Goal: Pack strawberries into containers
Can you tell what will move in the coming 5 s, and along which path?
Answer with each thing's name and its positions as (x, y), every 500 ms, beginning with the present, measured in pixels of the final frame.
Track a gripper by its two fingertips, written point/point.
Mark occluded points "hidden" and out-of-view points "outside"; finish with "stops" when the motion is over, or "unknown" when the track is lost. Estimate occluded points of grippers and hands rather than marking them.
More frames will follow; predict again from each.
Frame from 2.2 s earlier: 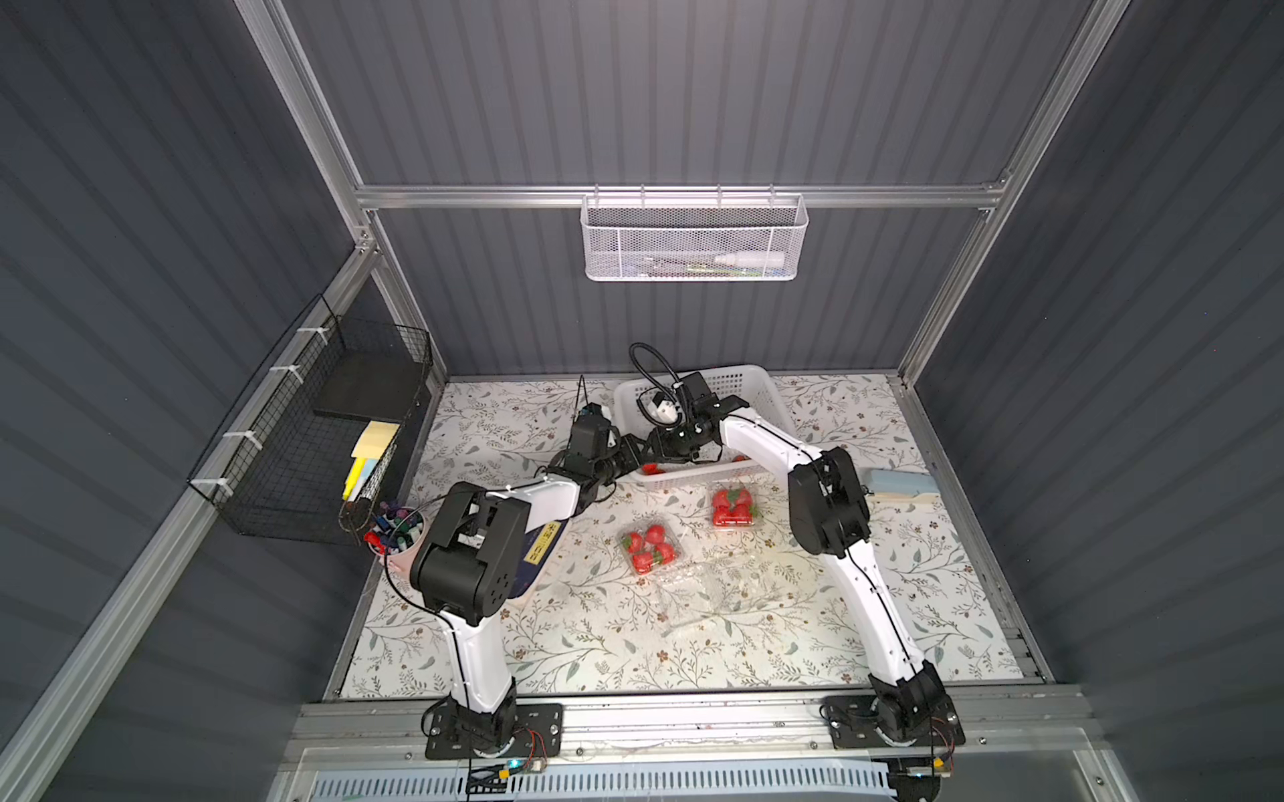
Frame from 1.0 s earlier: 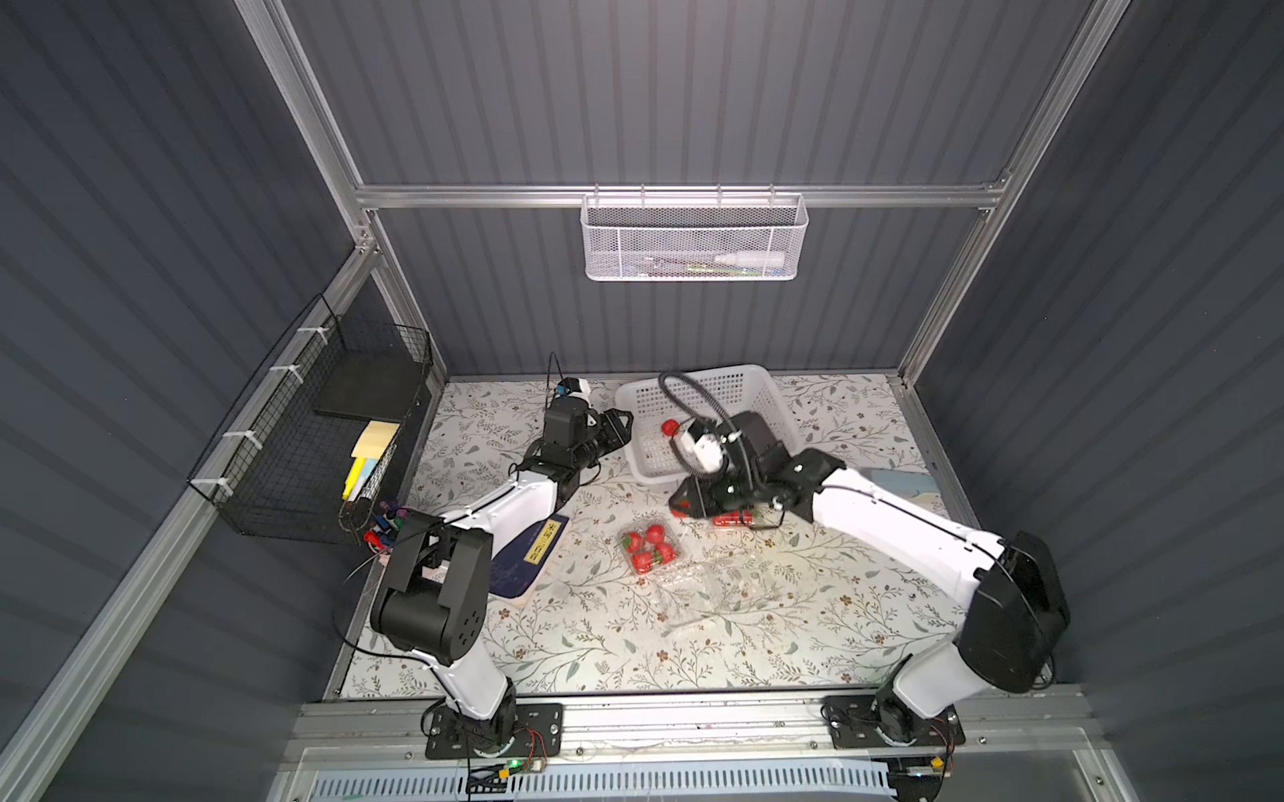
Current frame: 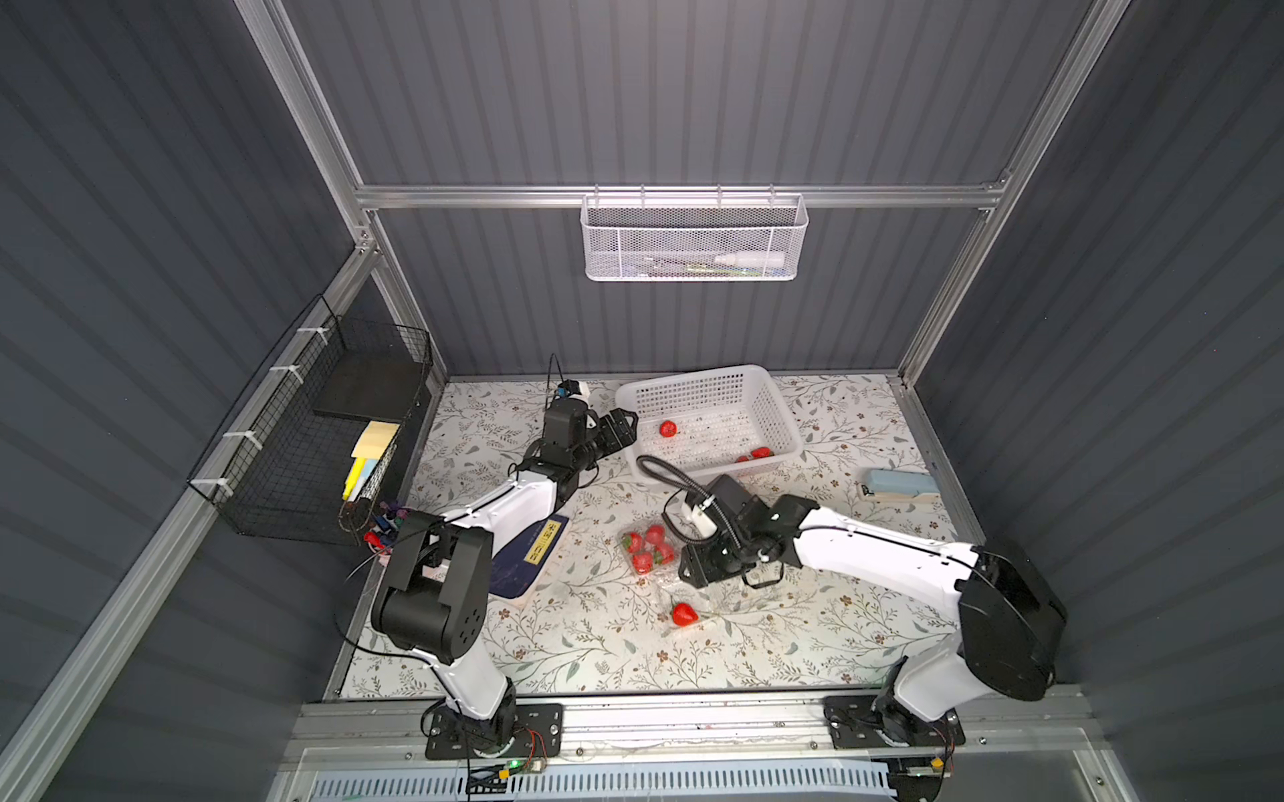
red strawberry: (668, 427) (668, 427) (668, 427) hidden hidden (680, 441) hidden hidden (698, 601) stops
robot's left gripper: (605, 430)/(634, 416) (615, 435)/(637, 426) (624, 433)/(637, 427) (632, 435)/(641, 431) (633, 437)/(642, 433) (620, 410)/(636, 402) (611, 411)/(635, 400) (611, 412)/(637, 400) (609, 426)/(637, 413) (623, 442)/(653, 431) (627, 439)/(657, 428)
robot's right gripper: (680, 573)/(707, 565) (674, 410)/(699, 410) (655, 425)/(679, 422) (651, 426)/(673, 422) (659, 429)/(674, 426) (672, 431)/(689, 426) (683, 584)/(700, 576) (677, 599)/(704, 588) (711, 444)/(742, 441) (749, 445)/(776, 437) (755, 460)/(779, 452)

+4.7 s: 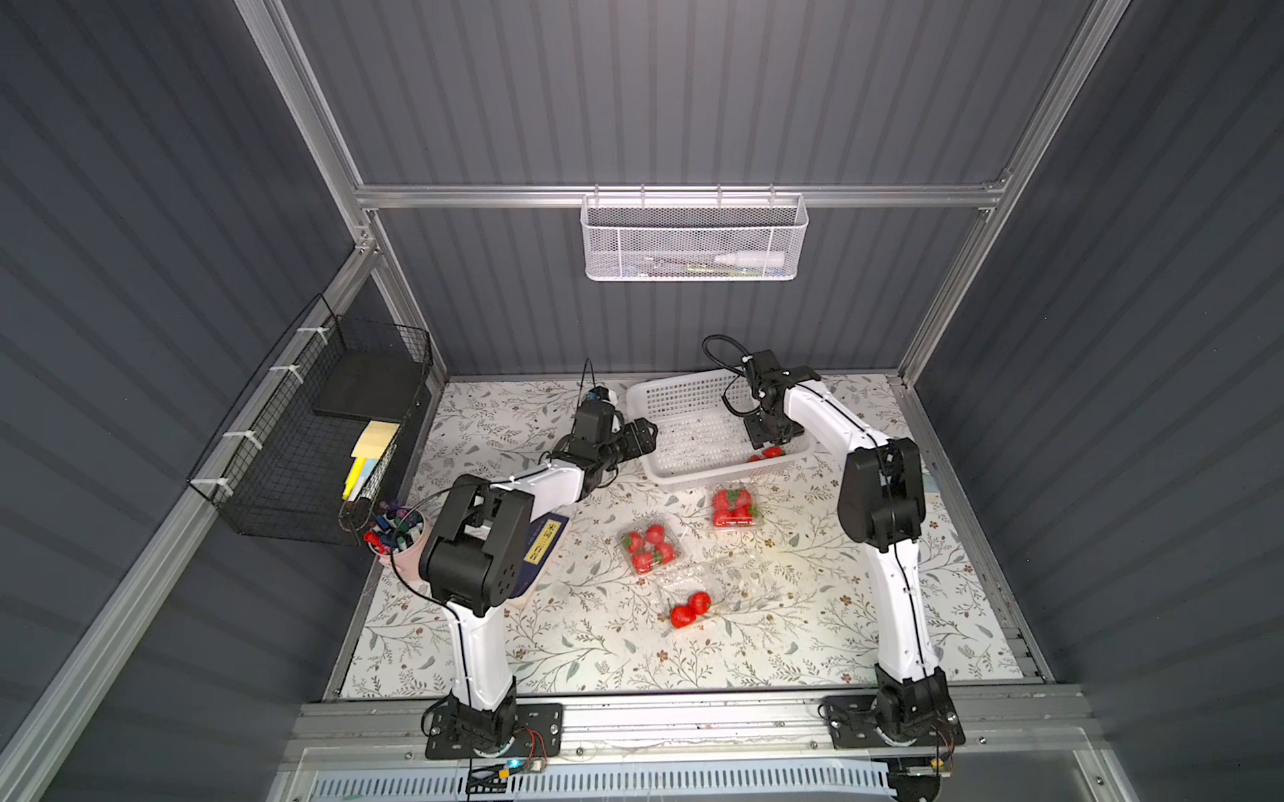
red strawberry: (772, 453) hidden hidden (754, 442) (725, 462) (675, 547) (670, 583) (673, 593) stops
robot's left gripper: (625, 438)/(655, 428) (627, 439)/(657, 429) (627, 440)/(656, 430) (627, 440)/(657, 430) (620, 423)/(651, 411) (596, 396)/(627, 381) (594, 402)/(625, 386) (595, 405)/(627, 389) (595, 419)/(628, 404) stops
robot's right gripper: (757, 442)/(783, 434) (753, 463)/(774, 457) (746, 461)/(764, 459) (736, 432)/(754, 432) (707, 435)/(725, 433) (666, 560)/(682, 551) (659, 592)/(675, 581) (661, 580)/(683, 565) (712, 412)/(744, 407) (712, 459)/(742, 453) (716, 473)/(740, 470)

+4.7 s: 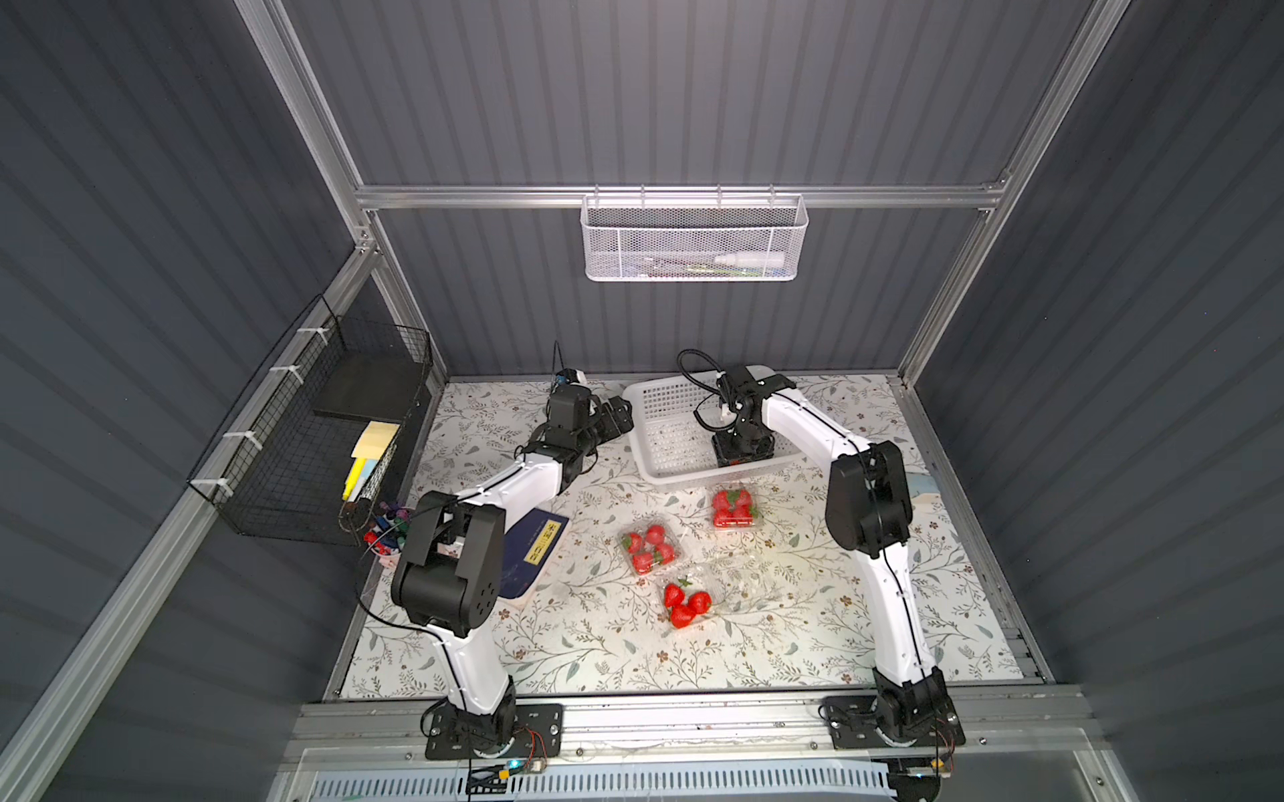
red strawberry: hidden hidden (732, 454) (707, 513) hidden hidden hidden hidden hidden hidden hidden
robot's left gripper: (596, 419)/(629, 404) (596, 421)/(630, 407) (596, 421)/(630, 407) (581, 401)/(617, 385) (574, 422)/(610, 405) (573, 427)/(610, 410) (573, 437)/(609, 420) (583, 463)/(615, 450) (585, 470)/(616, 458) (592, 479)/(621, 468) (650, 543)/(663, 540)
robot's right gripper: (718, 467)/(746, 462) (716, 472)/(735, 470) (718, 452)/(735, 451) (695, 503)/(713, 498) (676, 597)/(693, 591) (669, 597)/(696, 588) (667, 587)/(697, 576) (664, 598)/(702, 573) (664, 588)/(699, 564) (679, 580)/(712, 564) (680, 588)/(707, 577)

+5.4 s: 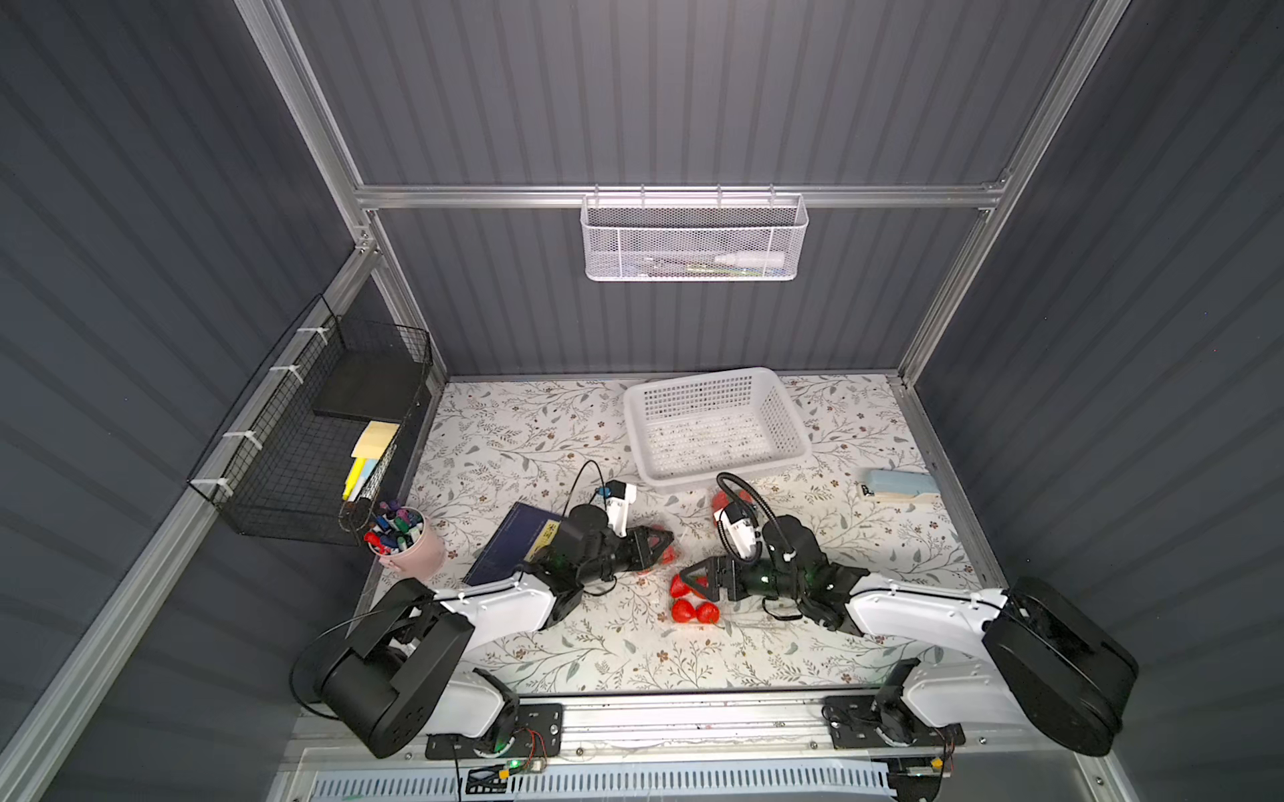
clear plastic clamshell container: (728, 595) (728, 595) (728, 595) (728, 595) (728, 595) (728, 595) (728, 595) (725, 594) (717, 594) (707, 595) (698, 595)
robot's left gripper: (668, 538)/(673, 537) (663, 553)/(668, 553) (650, 556)/(652, 556) (659, 589)/(668, 588) stops
robot's right gripper: (681, 575)/(705, 569) (718, 558)/(743, 557) (793, 599)/(810, 604) (811, 607)/(824, 616) (787, 588)/(798, 598) (802, 599)/(804, 600) (774, 595)/(776, 596) (775, 588)/(778, 590) (733, 568)/(737, 570) (700, 576)/(703, 577) (695, 574)/(699, 574)

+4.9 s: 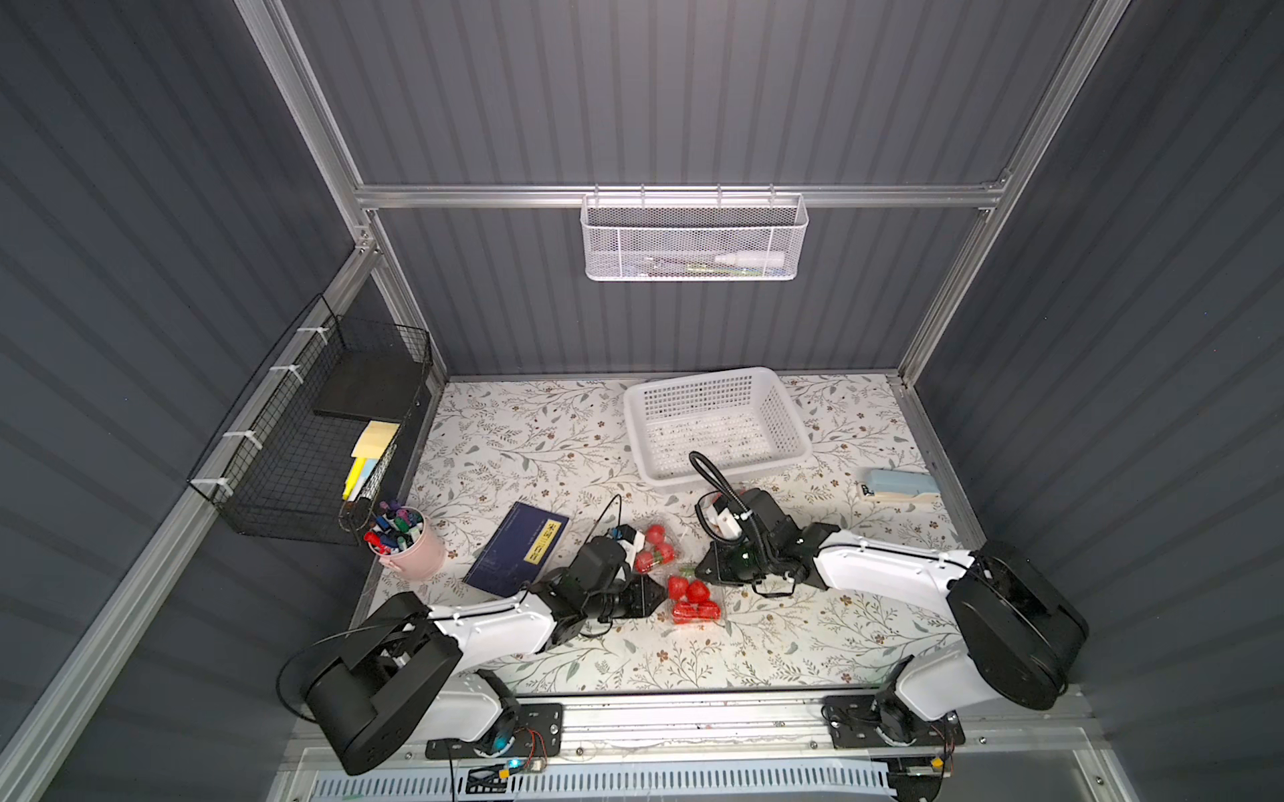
robot's left gripper: (661, 595)/(667, 595) (651, 587)/(662, 585) (666, 613)/(683, 611) (674, 625)/(691, 622) (662, 629)/(682, 624) (686, 636)/(703, 633) (679, 622)/(692, 617) (673, 629)/(692, 620) (686, 621)/(695, 617) (697, 621)/(702, 618) (676, 601)/(689, 590)

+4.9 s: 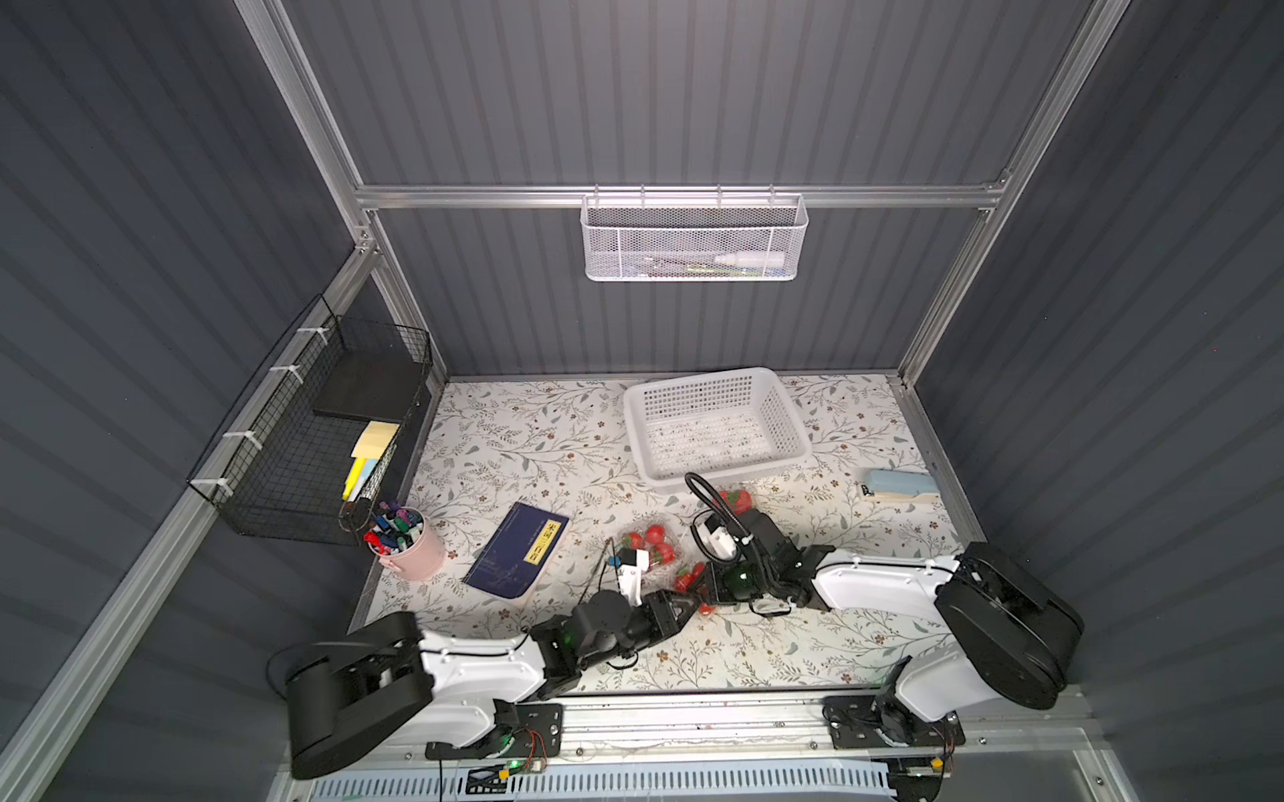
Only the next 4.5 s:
red strawberry: (704, 606) (714, 607) (716, 608) (716, 608) (716, 608) (725, 608) (734, 606) stops
red strawberry: (684, 581) (696, 585) (701, 585) (701, 585) (700, 583) (709, 583) (718, 585) stops
red strawberry: (700, 571) (710, 573) (714, 573) (714, 573) (714, 573) hidden (738, 577) stops
clear plastic clamshell container: (708, 587) (715, 589) (718, 589) (718, 589) (718, 589) (727, 589) (735, 589) stops
robot's left gripper: (688, 605)/(699, 599) (650, 601)/(673, 586) (677, 585)/(698, 575) (683, 590)/(696, 584) (681, 584)/(688, 581) (678, 585)/(690, 579) (668, 536)/(688, 528) (564, 440)/(601, 407) (480, 474)/(523, 441) (466, 463)/(515, 443)
robot's right gripper: (689, 592)/(691, 593) (700, 594)/(702, 594) (701, 595)/(703, 595) (700, 595)/(702, 595) (700, 594)/(702, 595) (701, 593)/(703, 593) (739, 587)/(742, 587) (792, 528)/(845, 533) (829, 488)/(884, 497) (848, 473)/(900, 488)

